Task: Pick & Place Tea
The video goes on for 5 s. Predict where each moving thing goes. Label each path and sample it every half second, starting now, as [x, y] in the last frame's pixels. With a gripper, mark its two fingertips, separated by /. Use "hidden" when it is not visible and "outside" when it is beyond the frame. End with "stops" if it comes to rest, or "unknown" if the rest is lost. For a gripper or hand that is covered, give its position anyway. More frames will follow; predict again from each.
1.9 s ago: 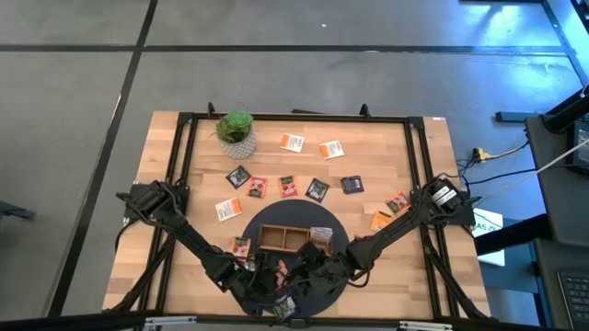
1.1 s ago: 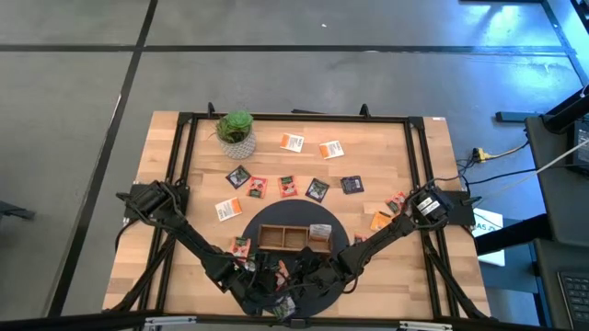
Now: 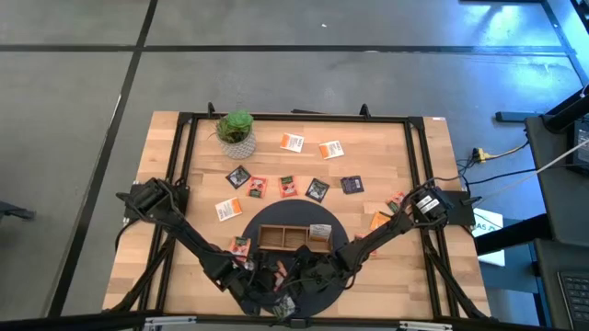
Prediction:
red tea packet: [279, 275] [282, 261] [286, 266] [286, 271] [280, 268] [276, 265] [276, 265] [278, 263] [279, 244] [276, 233] [273, 231]
robot's left gripper: [275, 286]/[275, 287] [272, 270]/[272, 271] [265, 252]/[265, 254] [266, 259]/[265, 268] [269, 262]/[267, 273] [269, 261]/[267, 273] [268, 265]/[268, 269] [269, 266]/[269, 266] [276, 241]/[276, 241] [272, 231]/[272, 231] [269, 226]/[269, 226]
robot's right gripper: [286, 279]/[286, 279] [288, 263]/[288, 263] [300, 271]/[300, 271] [299, 274]/[299, 274] [293, 270]/[293, 270] [289, 267]/[289, 266] [288, 266]/[288, 266] [291, 278]/[291, 273] [317, 273]/[321, 265] stops

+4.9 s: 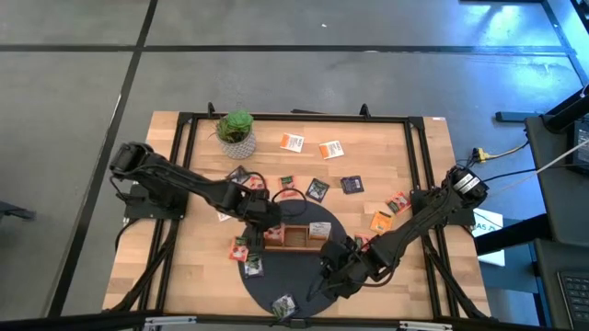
robot's left gripper: [271, 226]/[271, 226] [270, 223]/[270, 224] [270, 220]/[270, 222] [270, 217]/[270, 223] [278, 249]/[277, 255] [280, 307]/[279, 313] [278, 309]/[278, 314] [276, 305]/[276, 310] [278, 299]/[279, 305] stops
robot's right gripper: [318, 273]/[322, 265] [318, 273]/[322, 265] [317, 270]/[321, 262] [317, 270]/[321, 262] [310, 274]/[315, 267] [300, 292]/[304, 284] [294, 304]/[298, 297] stops

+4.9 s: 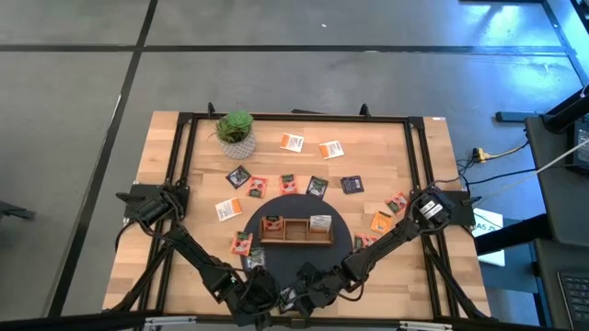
black tea packet: [286, 300] [285, 300] [284, 299] [290, 289] [320, 268] [308, 268] [307, 270] [306, 269] [308, 266] [314, 246] [307, 236]
robot's left gripper: [279, 297]/[281, 302] [280, 297]/[281, 302] [279, 298]/[280, 303] [284, 292]/[285, 297] [293, 284]/[293, 292] [301, 272]/[302, 284] [303, 270]/[303, 280] [304, 268]/[304, 272] [306, 261]/[306, 261] [313, 246]/[313, 246] [290, 226]/[290, 226]
robot's right gripper: [292, 307]/[300, 299] [291, 303]/[296, 298] [292, 298]/[293, 297] [289, 287]/[289, 287] [329, 271]/[330, 270] [317, 272]/[318, 270] [316, 274]/[316, 272] [316, 273]/[316, 272] [314, 286]/[315, 279] [330, 271]/[333, 261] [329, 252]/[334, 243]

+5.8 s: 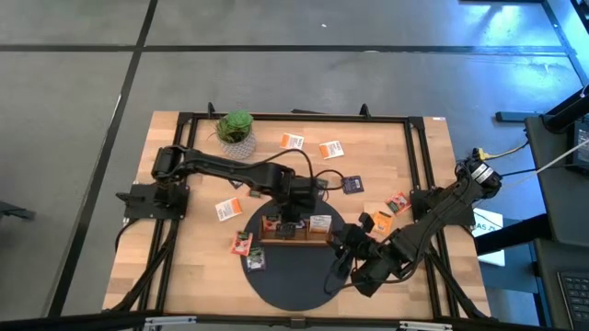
red tea packet: hidden hidden hidden hidden hidden hidden hidden [365, 246] [356, 270] [346, 292] [342, 291]
robot's left gripper: [298, 222]/[298, 222] [296, 219]/[296, 219] [297, 219]/[297, 219] [297, 215]/[297, 218] [297, 215]/[296, 219] [311, 216]/[310, 221] [332, 253]/[332, 257] [329, 264]/[330, 269] [335, 281]/[337, 286] [331, 293]/[333, 297] [330, 293]/[332, 296]
robot's right gripper: [327, 242]/[332, 234] [327, 242]/[332, 234] [328, 241]/[333, 233] [328, 242]/[333, 234] [328, 243]/[333, 235] [352, 239]/[359, 234] [365, 247]/[371, 241] [369, 251]/[374, 245] [363, 278]/[366, 274] [354, 292]/[355, 290] [351, 291]/[352, 289]

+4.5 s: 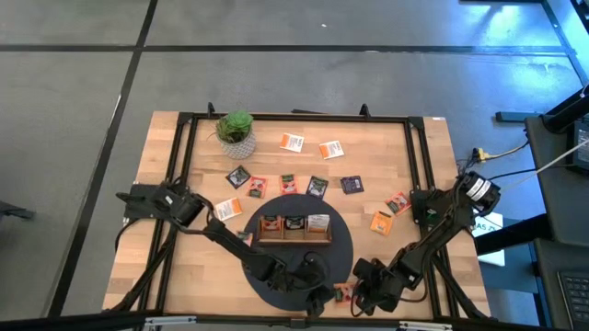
red tea packet: [346, 292] [342, 291] [342, 291] [339, 290] [337, 286] [337, 280] [337, 280] [338, 283] [321, 267] [265, 221] [267, 224]
robot's left gripper: [331, 293]/[333, 297] [330, 293]/[332, 296] [328, 292]/[332, 295] [326, 289]/[330, 292] [327, 284]/[331, 288] [327, 285]/[331, 288] [330, 286]/[331, 287] [331, 289]/[331, 289] [311, 266]/[311, 266] [257, 218]/[257, 218] [261, 221]/[261, 221]
robot's right gripper: [354, 292]/[355, 290] [351, 291]/[352, 289] [350, 291]/[351, 290] [348, 289]/[349, 288] [345, 285]/[345, 284] [342, 282]/[343, 281] [342, 282]/[343, 281] [348, 290]/[348, 289] [350, 288]/[350, 287] [338, 274]/[338, 273] [328, 260]/[328, 259]

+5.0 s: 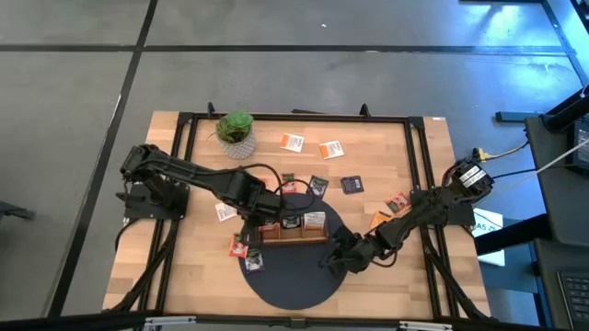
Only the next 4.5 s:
red tea packet: [267, 224] [269, 223] [268, 225] [268, 225] [267, 225] [267, 227] [266, 228] [266, 230] [265, 234] [265, 238]
robot's left gripper: [261, 221]/[261, 221] [263, 219]/[263, 219] [261, 222]/[261, 222] [261, 223]/[261, 223] [260, 222]/[260, 224] [256, 218]/[257, 223] [264, 231]/[265, 237] [255, 261]/[257, 266] [252, 263]/[255, 267] [256, 277]/[259, 281]

